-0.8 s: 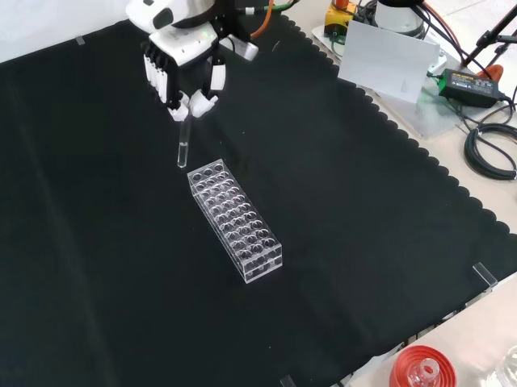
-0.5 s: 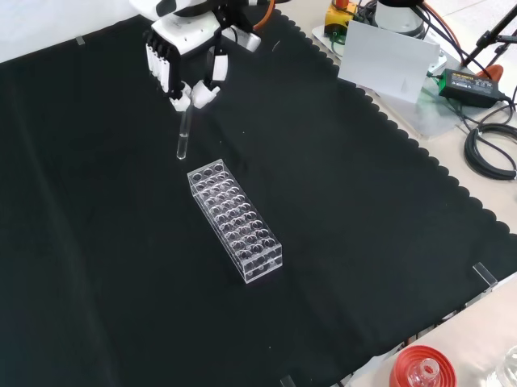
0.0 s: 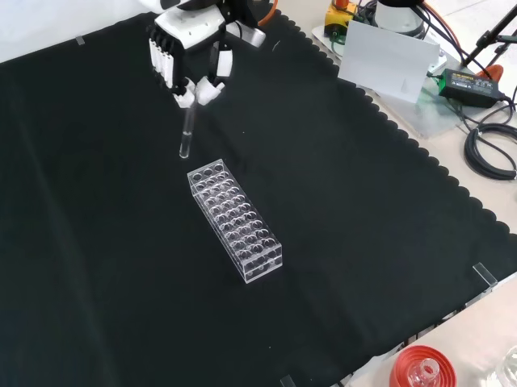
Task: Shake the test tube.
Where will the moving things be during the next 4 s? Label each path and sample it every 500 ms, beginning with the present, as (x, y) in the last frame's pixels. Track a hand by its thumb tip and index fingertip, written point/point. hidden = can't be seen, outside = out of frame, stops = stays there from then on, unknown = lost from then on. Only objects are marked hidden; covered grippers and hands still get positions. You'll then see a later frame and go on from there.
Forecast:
clear glass test tube: (189, 127) (214, 143) (208, 134) (162, 83) (154, 67) (191, 114) (223, 151) (205, 138) (205, 140)
white and black robot hand: (200, 98)/(187, 102) (225, 112)/(213, 118) (219, 105)/(207, 110) (173, 59)/(160, 61) (164, 44)/(151, 45) (201, 88)/(189, 92) (233, 121)/(221, 128) (215, 111)/(204, 117) (215, 113)/(204, 119)

